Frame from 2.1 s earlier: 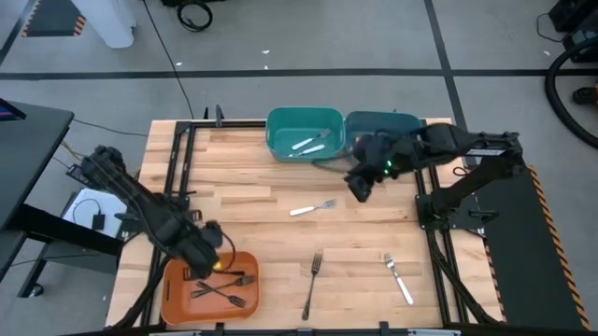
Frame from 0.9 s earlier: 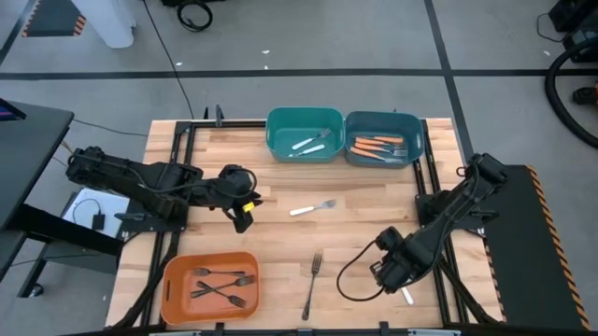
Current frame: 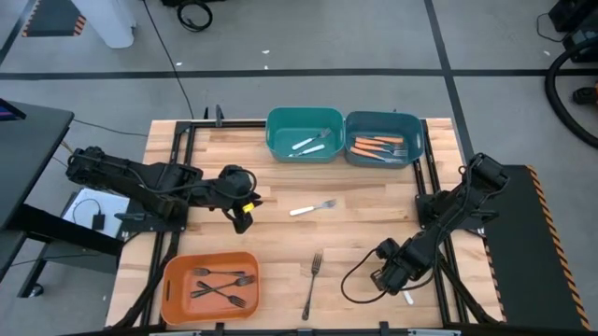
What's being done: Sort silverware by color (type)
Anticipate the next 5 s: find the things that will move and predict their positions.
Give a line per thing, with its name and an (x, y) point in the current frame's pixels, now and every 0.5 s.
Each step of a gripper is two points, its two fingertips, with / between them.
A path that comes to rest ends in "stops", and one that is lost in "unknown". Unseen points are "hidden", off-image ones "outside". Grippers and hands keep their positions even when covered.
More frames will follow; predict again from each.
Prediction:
white-handled fork: (399, 279) (396, 283) (392, 286) (379, 278) (328, 219) (309, 175) (310, 160) (311, 159) (311, 161) (309, 163) (306, 154)
robot's left gripper: (261, 196)/(263, 202) (261, 196)/(263, 202) (261, 196)/(263, 202) (261, 196)/(263, 201) (274, 175)/(276, 180) (286, 159)/(288, 164) (303, 151)/(304, 155) (306, 146)/(306, 150) (307, 142)/(307, 147) (311, 142)/(310, 145) (308, 129)/(308, 129)
robot's right gripper: (393, 278)/(399, 274) (396, 276)/(402, 273) (398, 280)/(399, 280) (378, 283)/(378, 283) (322, 223)/(322, 223) (307, 162)/(307, 162) (310, 152)/(310, 152) (310, 153)/(310, 153) (311, 154)/(311, 154) (309, 156)/(309, 156) (309, 146)/(310, 143)

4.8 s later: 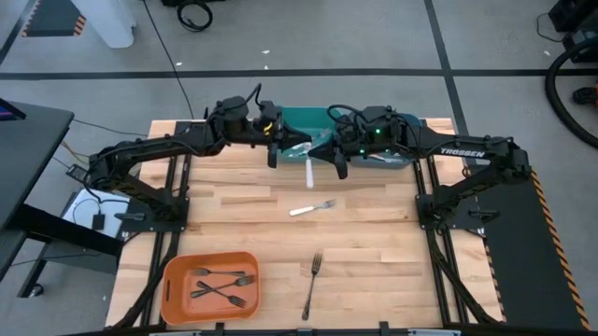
white-handled fork: (308, 165) (304, 136) (301, 141) (306, 139) (308, 139) hidden (308, 139) stops
robot's left gripper: (310, 137)/(310, 137) (301, 111)/(301, 111) (308, 126)/(308, 127) (310, 127)/(311, 128) (312, 116)/(314, 121) (320, 161)/(321, 167) (323, 197)/(324, 202) (320, 199)/(322, 204) (316, 202)/(318, 207) (312, 205)/(313, 209) (314, 203)/(314, 204)
robot's right gripper: (308, 155)/(309, 154) (319, 123)/(322, 119) (333, 100)/(335, 97) (336, 98)/(339, 94) (338, 100)/(341, 97) (336, 110)/(338, 106) (338, 134)/(339, 131) (337, 159)/(338, 154) stops

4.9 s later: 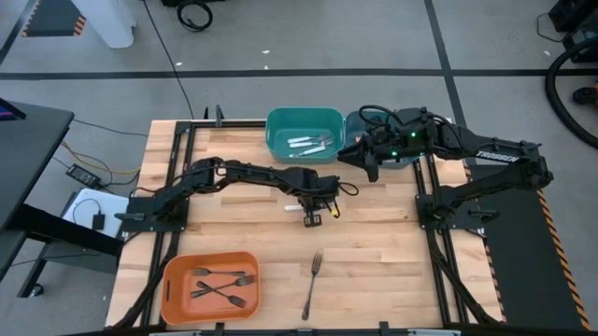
white-handled fork: (308, 205) (305, 173) (305, 150) (306, 138) (309, 140) stops
robot's left gripper: (315, 205)/(315, 206) (314, 181)/(314, 181) (312, 127)/(312, 127) (311, 132)/(312, 132) (310, 130)/(313, 135) (296, 124)/(299, 129) (284, 147)/(285, 153) (299, 174)/(298, 182) (302, 173)/(301, 181) (292, 170)/(291, 179) (272, 163)/(271, 171)
robot's right gripper: (338, 159)/(338, 155) (340, 149)/(341, 145) (348, 131)/(349, 126) (351, 118)/(353, 112) (354, 121)/(357, 116) (355, 128)/(357, 123) (345, 167)/(346, 163) (337, 222)/(338, 218) (314, 271)/(315, 267) (309, 260)/(312, 257) (303, 249)/(306, 247)

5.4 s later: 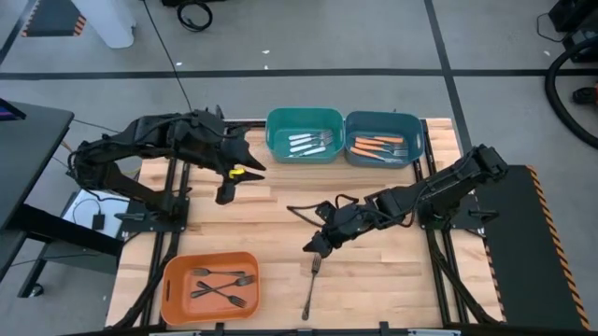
dark metal fork: (312, 286) (312, 286) (312, 286) (312, 286) (312, 286) (312, 286) (312, 286) (310, 290) (312, 291) (313, 265) (314, 240)
robot's left gripper: (265, 168)/(264, 176) (267, 175)/(266, 183) (271, 180)/(271, 188) (271, 180)/(271, 187) (274, 179)/(274, 186) (274, 179)/(274, 186) (274, 179)/(274, 186) (274, 178)/(274, 186) (274, 179)/(273, 186) (273, 179)/(273, 186) (277, 186)/(278, 196)
robot's right gripper: (304, 249)/(307, 247) (318, 267)/(322, 264) (322, 258)/(325, 256) (327, 257)/(329, 254) (324, 253)/(326, 250) (319, 250)/(322, 247) (316, 257)/(319, 254) (316, 261)/(318, 259) (319, 260)/(319, 260) (319, 238)/(319, 238) (324, 212)/(324, 212)

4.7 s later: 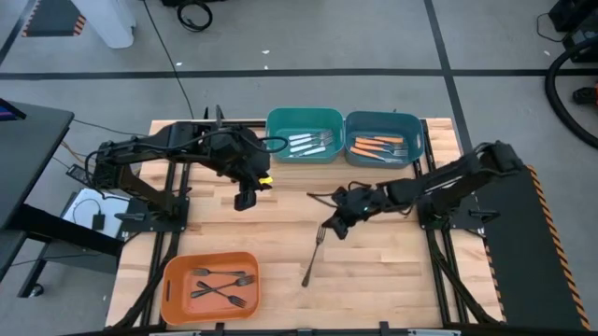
dark metal fork: (314, 255) (314, 230) (328, 207) (330, 205) (331, 199) (303, 214) (257, 244) (211, 276) (203, 282) (215, 276) (220, 272)
robot's left gripper: (271, 180)/(271, 187) (289, 193)/(291, 203) (321, 204)/(324, 212) (331, 203)/(334, 210) (331, 201)/(334, 207) (330, 202)/(330, 202) (282, 219)/(282, 220) (219, 269)/(219, 270) (191, 286)/(191, 287) (203, 274)/(203, 276) (213, 277)/(212, 283)
robot's right gripper: (322, 226)/(322, 226) (327, 202)/(327, 202) (345, 179)/(345, 179) (348, 176)/(348, 176) (349, 169)/(349, 169) (348, 167)/(348, 167) (349, 164)/(349, 161) (349, 158)/(349, 155) (347, 158)/(346, 156) (330, 169)/(330, 167) (331, 168)/(330, 167)

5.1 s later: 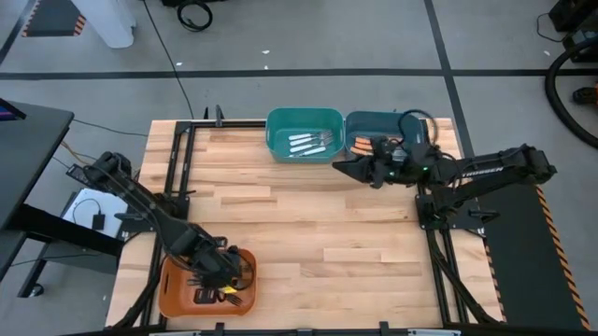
robot's left gripper: (220, 278)/(218, 285) (227, 235)/(224, 242) (212, 198)/(211, 206) (223, 204)/(222, 211) (228, 212)/(228, 218) (233, 217)/(233, 223) (234, 218)/(234, 224) (234, 217)/(234, 223) (232, 210)/(232, 215) (229, 189)/(229, 194) (229, 184)/(229, 188)
robot's right gripper: (333, 165)/(332, 164) (390, 163)/(386, 158) (411, 162)/(409, 157) (399, 171)/(397, 166) (380, 185)/(378, 180) (379, 187)/(378, 183) (379, 186)/(377, 181) (379, 186)/(377, 181) (379, 184)/(378, 180) (381, 174)/(380, 169) (381, 173)/(380, 168)

